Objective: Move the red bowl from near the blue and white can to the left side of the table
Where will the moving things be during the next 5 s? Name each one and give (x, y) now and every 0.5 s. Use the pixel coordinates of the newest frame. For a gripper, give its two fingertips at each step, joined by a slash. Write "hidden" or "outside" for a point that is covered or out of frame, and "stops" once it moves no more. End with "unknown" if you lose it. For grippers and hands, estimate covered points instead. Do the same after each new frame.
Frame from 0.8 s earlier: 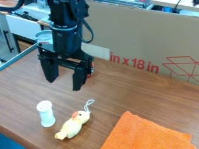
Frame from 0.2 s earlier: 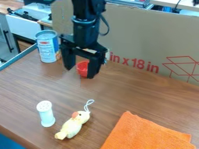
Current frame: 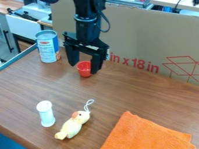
red bowl: (85, 69) (85, 69) (85, 69) (85, 69) (85, 69) (83, 71) (78, 73) (40, 68) (11, 82) (0, 93) (0, 98)
black robot gripper: (73, 66)/(93, 74) (77, 62)/(95, 69) (81, 62)/(97, 68) (82, 66)/(97, 72) (82, 70)/(97, 76) (84, 76)/(94, 81) (81, 78)/(85, 80) (45, 74)/(49, 76) (15, 88)/(20, 89) (1, 99)/(4, 100) (1, 102)/(6, 104)

